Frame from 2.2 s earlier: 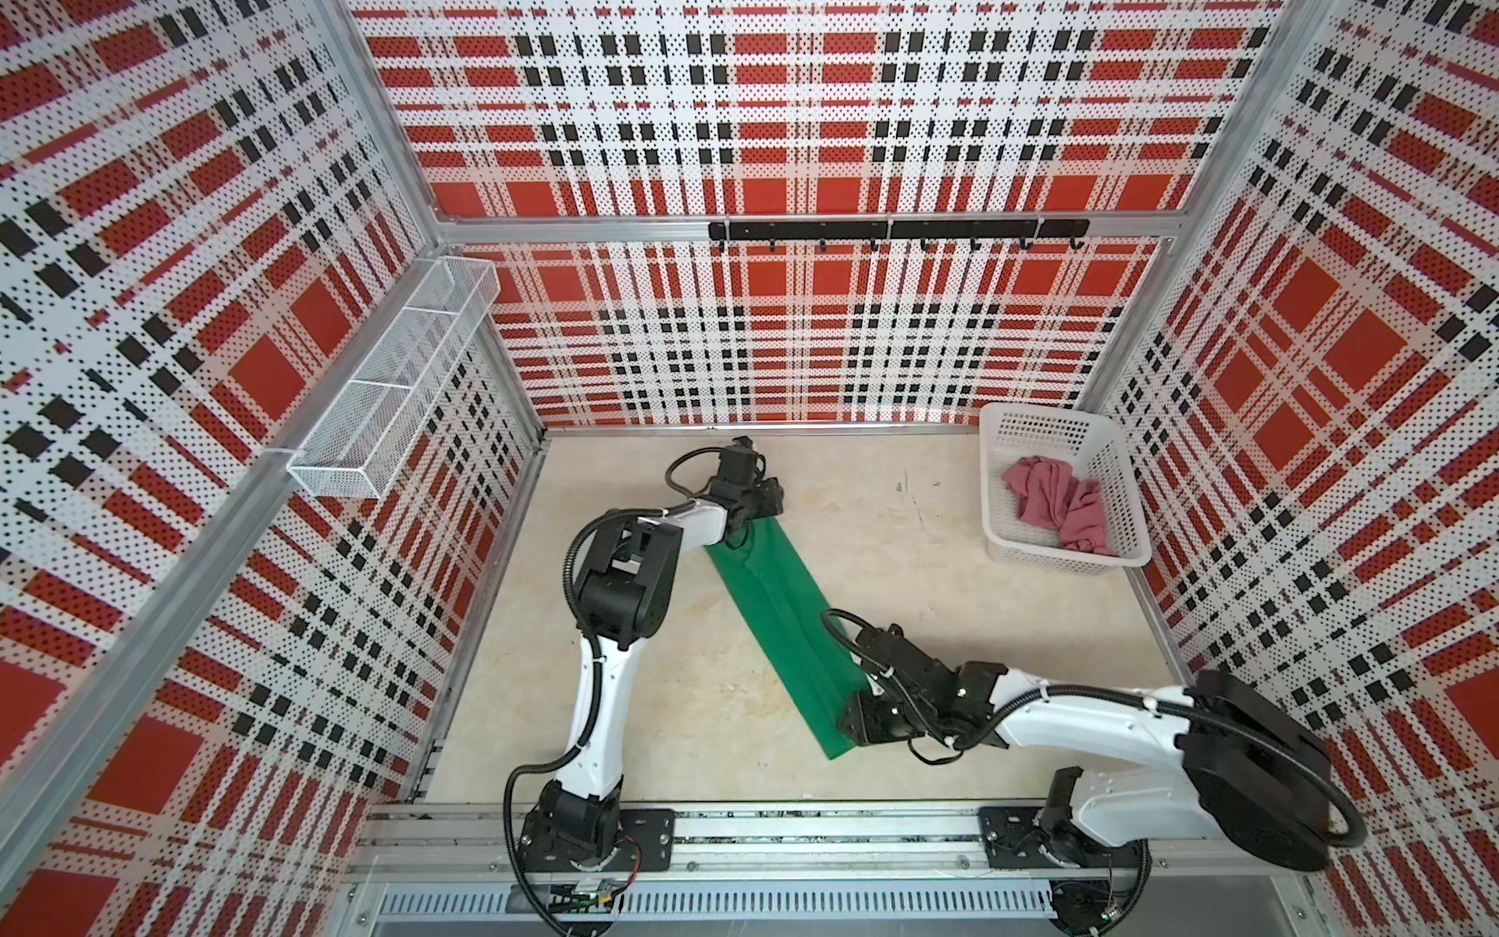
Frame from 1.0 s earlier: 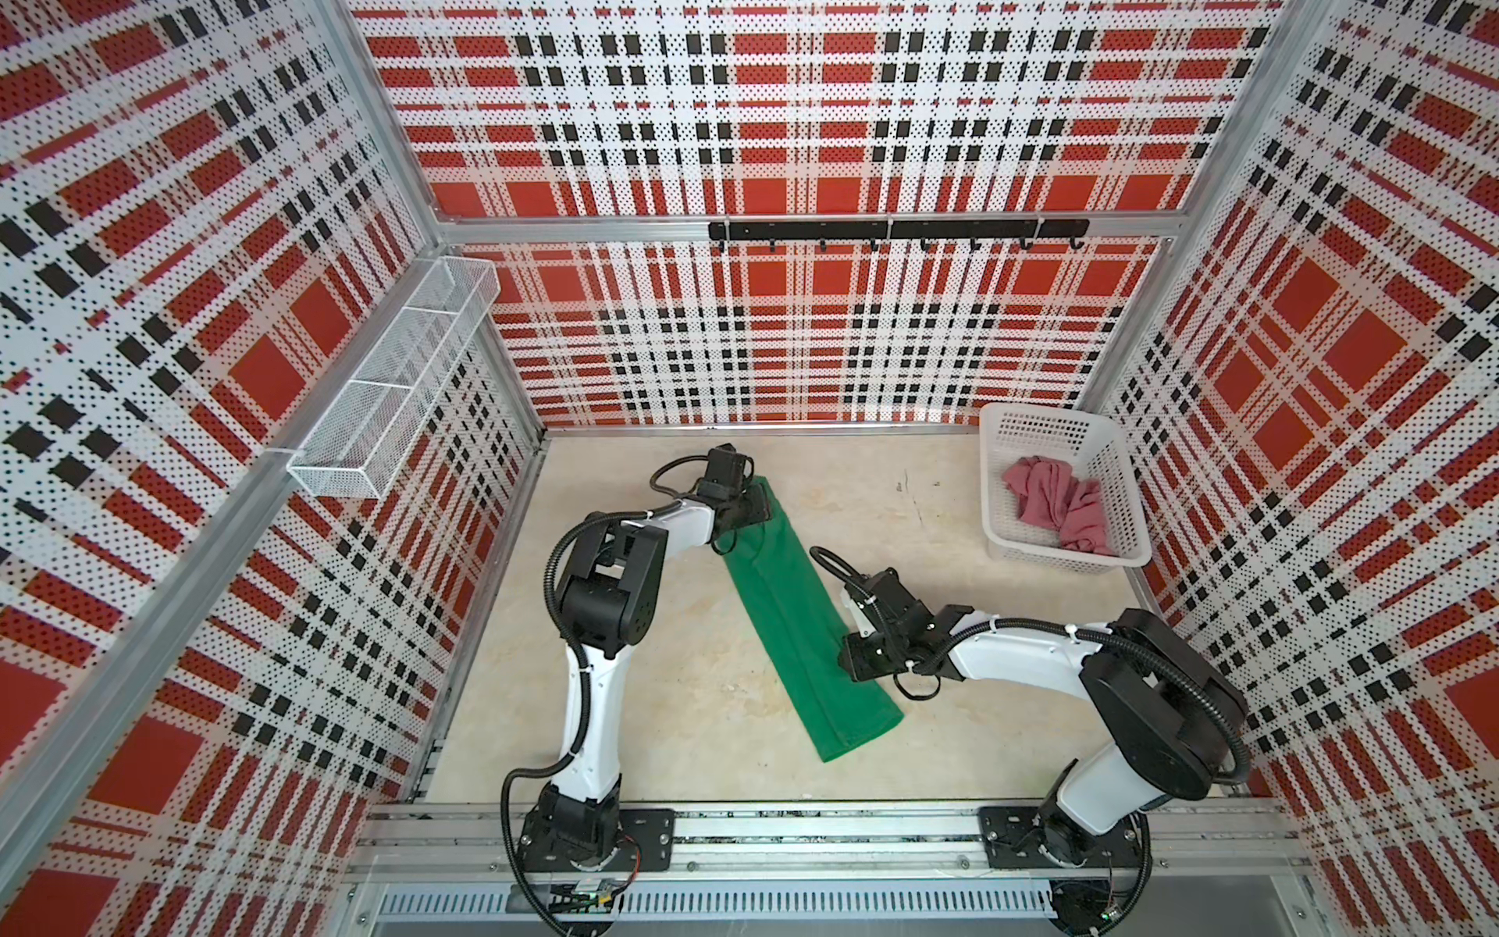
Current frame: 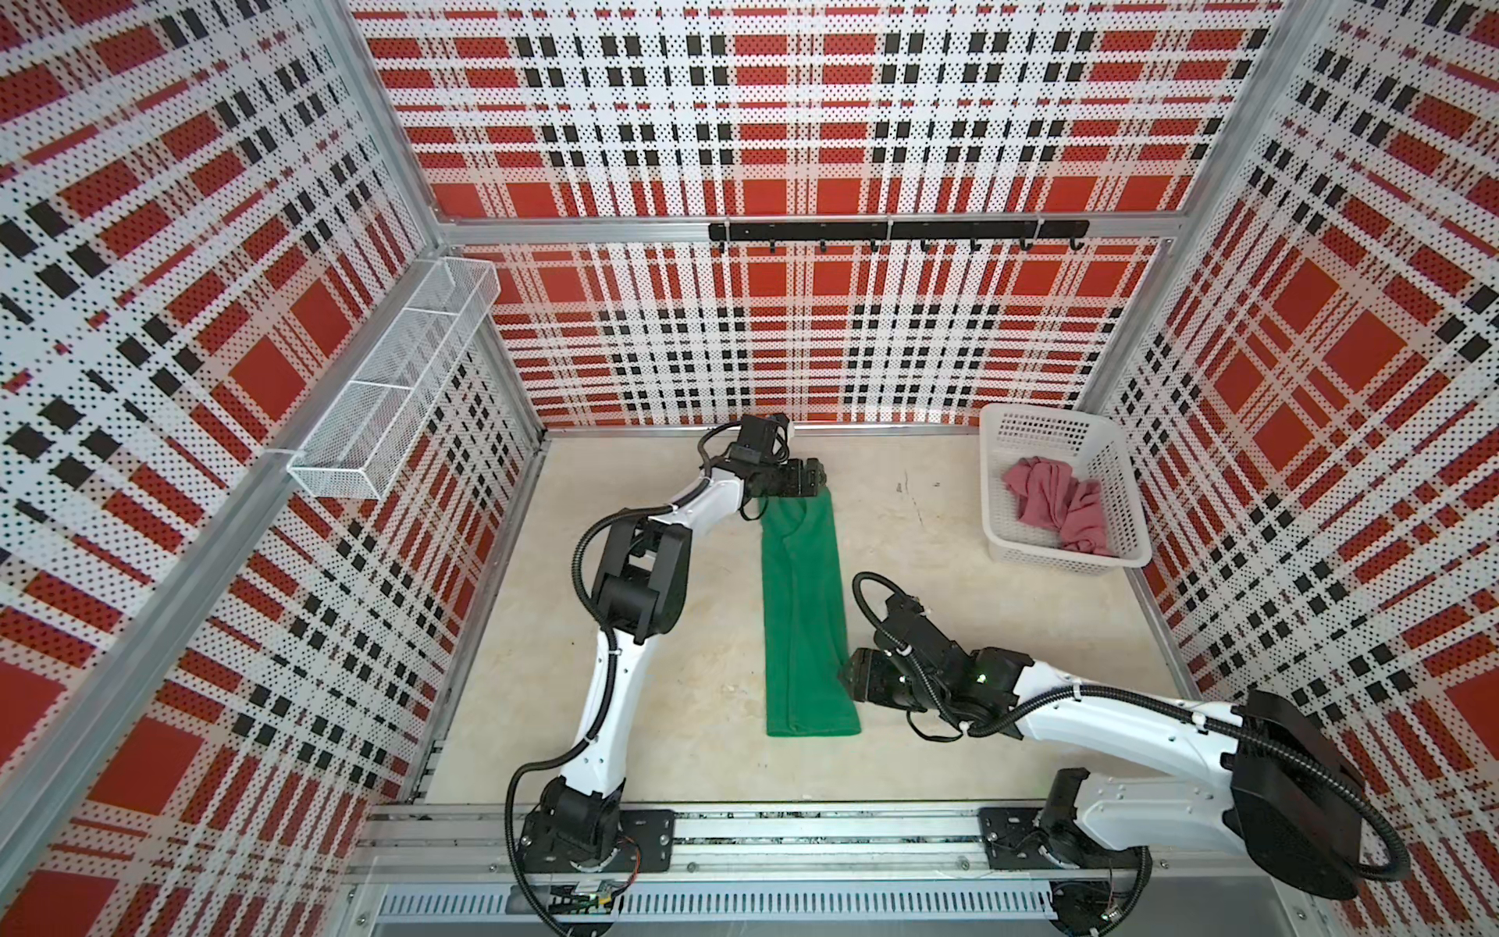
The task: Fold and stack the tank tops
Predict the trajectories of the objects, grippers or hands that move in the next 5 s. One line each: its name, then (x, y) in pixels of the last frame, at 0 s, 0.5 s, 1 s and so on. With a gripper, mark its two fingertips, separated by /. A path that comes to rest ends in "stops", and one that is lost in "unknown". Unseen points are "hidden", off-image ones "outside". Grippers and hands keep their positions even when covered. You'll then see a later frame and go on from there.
robot's left gripper: (787, 478)/(828, 477) (738, 512)/(776, 511) (744, 700)/(769, 690) (754, 734)/(771, 720) (758, 732)/(776, 714) (764, 729)/(773, 721) (768, 727)/(777, 718) (776, 710)/(777, 710) (758, 650)/(758, 650) (755, 666)/(756, 666) (734, 720)/(749, 711)
robot's right gripper: (840, 676)/(870, 682) (864, 713)/(877, 715) (853, 727)/(872, 732) (844, 723)/(861, 728) (847, 716)/(867, 722) (848, 725)/(856, 729) (849, 726)/(856, 728) (852, 717)/(860, 718) (844, 643)/(852, 643) (843, 716)/(866, 722) (812, 725)/(830, 732)

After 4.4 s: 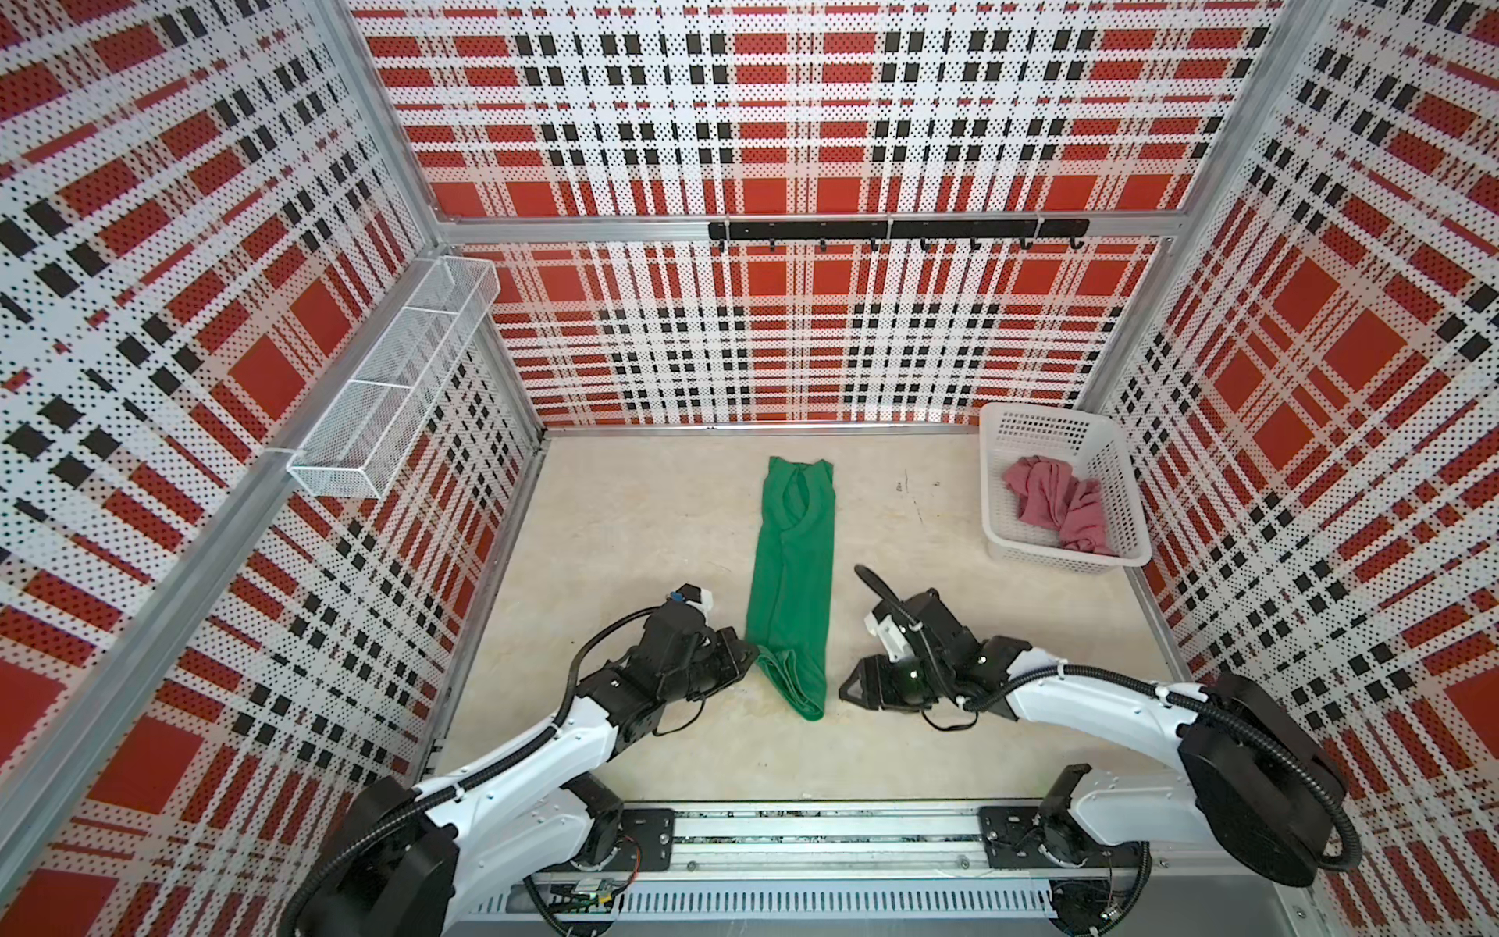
green tank top: (792, 583) (790, 594) (789, 600) (792, 602) (798, 596) (800, 572) (798, 557) stops
robot's left gripper: (757, 653)/(757, 653) (742, 714)/(746, 712) (731, 712)/(751, 700) (749, 714)/(750, 713) (764, 715)/(765, 715) (770, 637)/(771, 637) (764, 586)/(765, 586) (765, 550)/(766, 550) (743, 505)/(763, 497) (779, 548)/(795, 542) (789, 564)/(805, 558)
robot's right gripper: (839, 697)/(862, 700) (816, 722)/(833, 729) (814, 719)/(830, 726) (825, 725)/(826, 726) (852, 717)/(853, 717) (852, 642)/(854, 642) (825, 572)/(826, 572) (824, 548)/(825, 547) (833, 515)/(854, 514) (815, 544)/(823, 545) (843, 551)/(853, 553)

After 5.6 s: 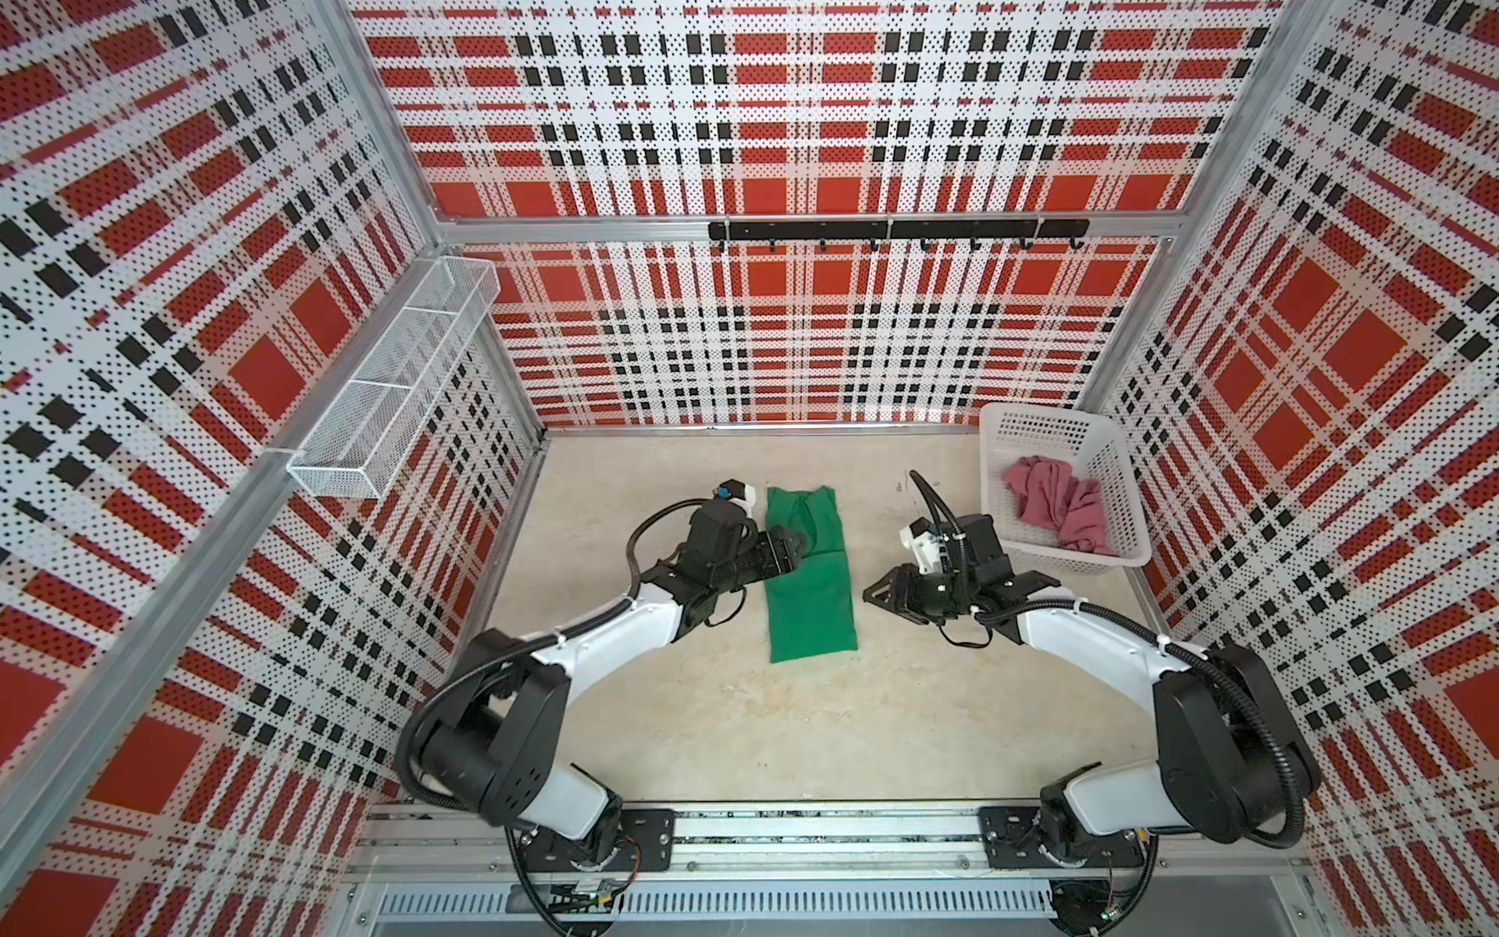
robot's left gripper: (776, 551)/(807, 542) (794, 608)/(821, 597) (776, 600)/(811, 588) (757, 676)/(783, 659) (774, 676)/(790, 658) (776, 666)/(787, 650) (776, 661)/(783, 653) (777, 660)/(781, 655) (782, 665)/(783, 664) (777, 614)/(779, 613) (768, 562)/(770, 561)
robot's right gripper: (862, 597)/(873, 602) (831, 625)/(837, 627) (845, 615)/(860, 618) (855, 652)/(875, 660) (850, 650)/(867, 660) (847, 644)/(861, 653) (843, 646)/(856, 655) (842, 650)/(851, 656) (852, 658)/(856, 660) (849, 628)/(854, 630) (842, 565)/(846, 566)

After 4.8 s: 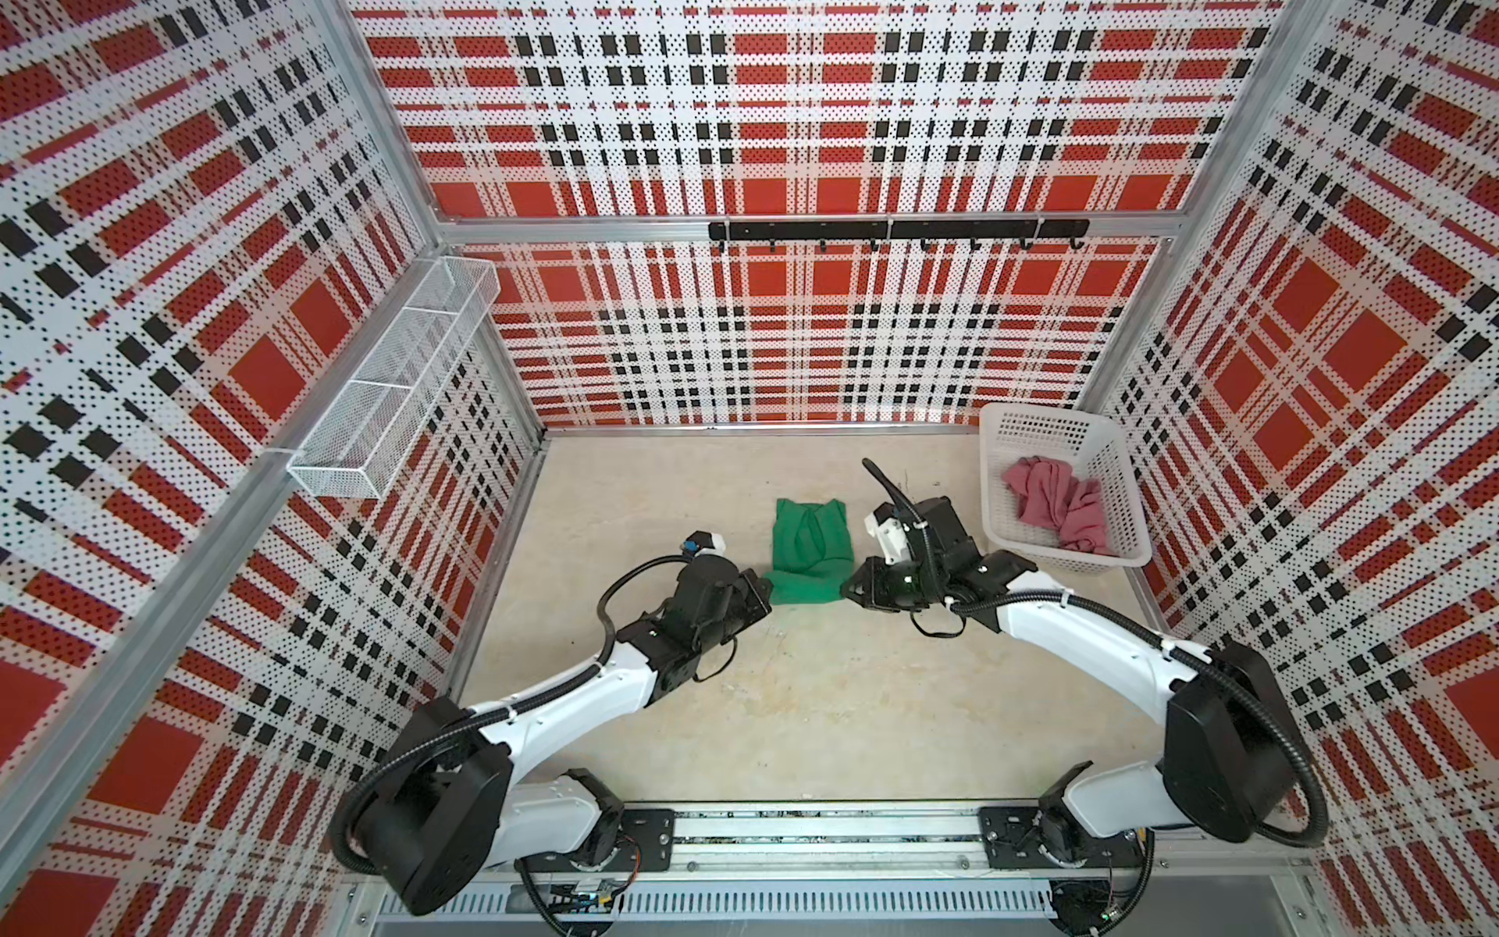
green tank top: (813, 553) (813, 538) (813, 525) (813, 547) (809, 589) (808, 588) (806, 575) (805, 569) stops
robot's left gripper: (767, 584)/(768, 583) (770, 530)/(771, 530) (777, 499)/(779, 498) (772, 554)/(773, 553) (776, 655)/(777, 654) (762, 605)/(764, 605) (764, 548)/(766, 548) (749, 531)/(775, 521) (790, 527)/(813, 517) (764, 561)/(783, 547) (796, 534)/(817, 522)
robot's right gripper: (842, 589)/(847, 590) (841, 539)/(845, 540) (844, 511)/(849, 511) (843, 577)/(847, 577) (842, 683)/(847, 682) (841, 613)/(846, 613) (843, 557)/(847, 556) (838, 526)/(861, 526) (825, 548)/(842, 550) (840, 572)/(846, 574) (836, 527)/(842, 528)

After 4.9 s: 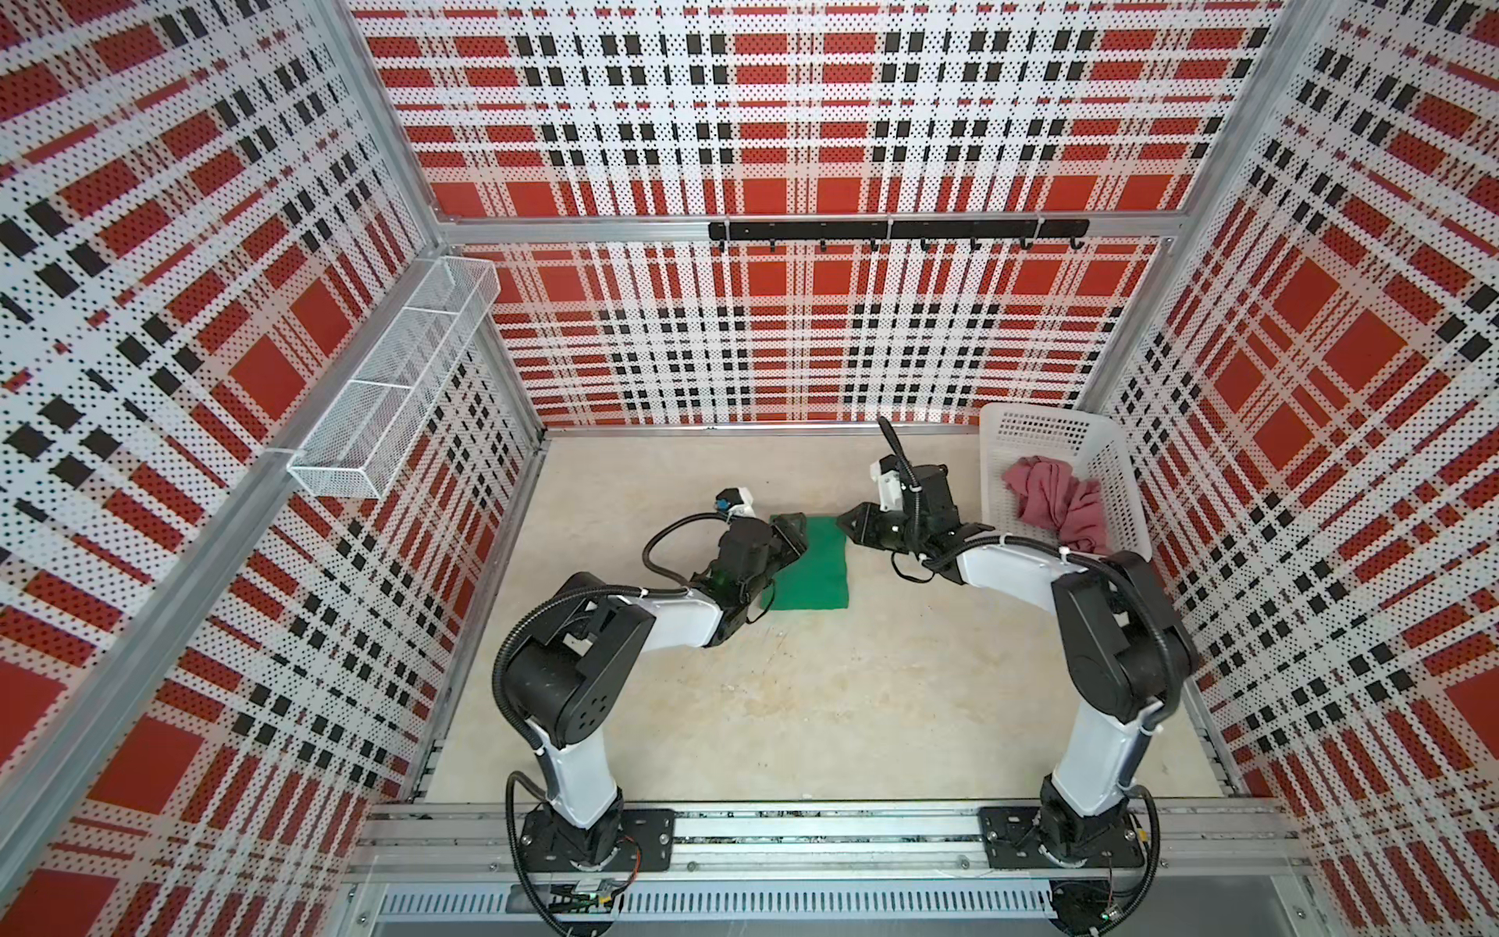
green tank top: (810, 562) (810, 562) (809, 562) (793, 543) (718, 514) (665, 491) (643, 490) (628, 494) (612, 498) stops
pink tank top: (1056, 501) (1056, 501) (1056, 501) (1056, 501) (1056, 501) (1056, 501) (1056, 501) (1056, 501) (1056, 501) (1037, 488) (1013, 472)
robot's left gripper: (785, 531)/(805, 518) (803, 546)/(833, 533) (796, 569)/(845, 563) (784, 554)/(830, 550) (701, 521)/(745, 518) (649, 497)/(682, 494) (626, 491)/(662, 487) (605, 499)/(640, 494) (587, 501)/(637, 495) (654, 504)/(711, 496) (722, 559)/(771, 549)
robot's right gripper: (838, 521)/(845, 522) (842, 532)/(857, 537) (878, 513)/(903, 514) (896, 515)/(922, 514) (936, 513)/(964, 519) (973, 512)/(1001, 522) (992, 518)/(1020, 531) (1001, 511)/(1032, 526) (1066, 479)/(1113, 498) (1054, 509)/(1085, 522) (1079, 466)/(1081, 467)

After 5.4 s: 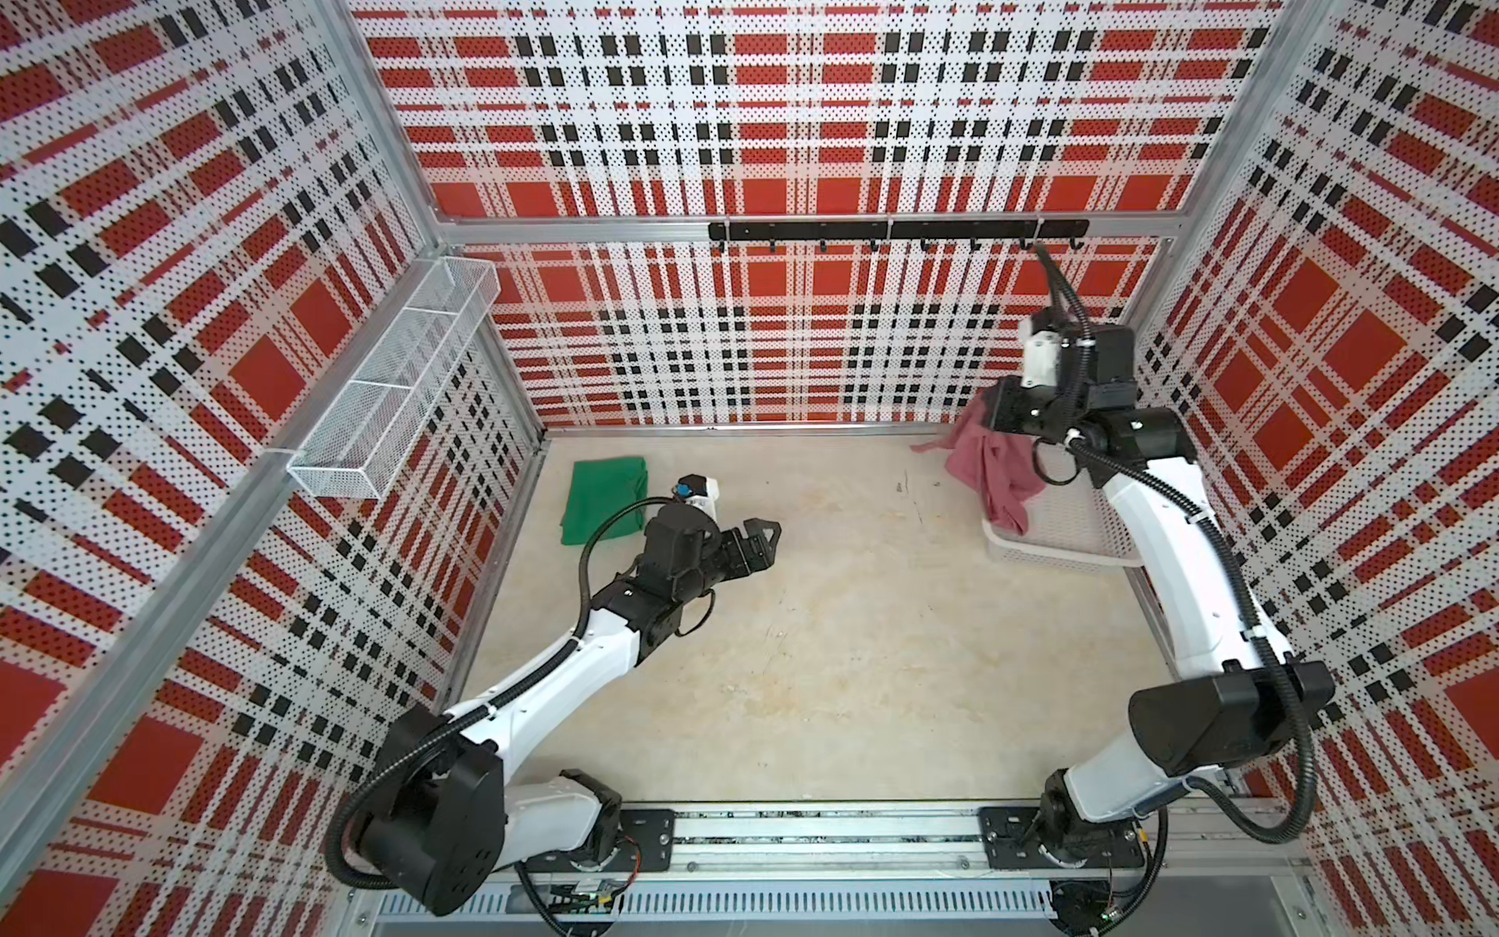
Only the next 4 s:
pink tank top: (993, 459) (843, 503) (816, 568) (826, 575) (822, 576) (822, 560) (789, 527) (780, 539) (787, 569)
robot's left gripper: (735, 539)/(778, 528) (722, 545)/(758, 530) (709, 568)/(742, 553) (738, 583)/(766, 573) (766, 567)/(780, 561) (747, 539)/(748, 538) (680, 477)/(681, 477) (682, 477)/(683, 477) (725, 565)/(727, 565)
robot's right gripper: (982, 393)/(985, 393) (869, 387)/(870, 387) (910, 526)/(928, 528) (844, 538)/(867, 534) (784, 556)/(803, 551) (836, 506)/(838, 506) (926, 467)/(928, 467) (953, 511)/(955, 511) (898, 656)/(901, 655)

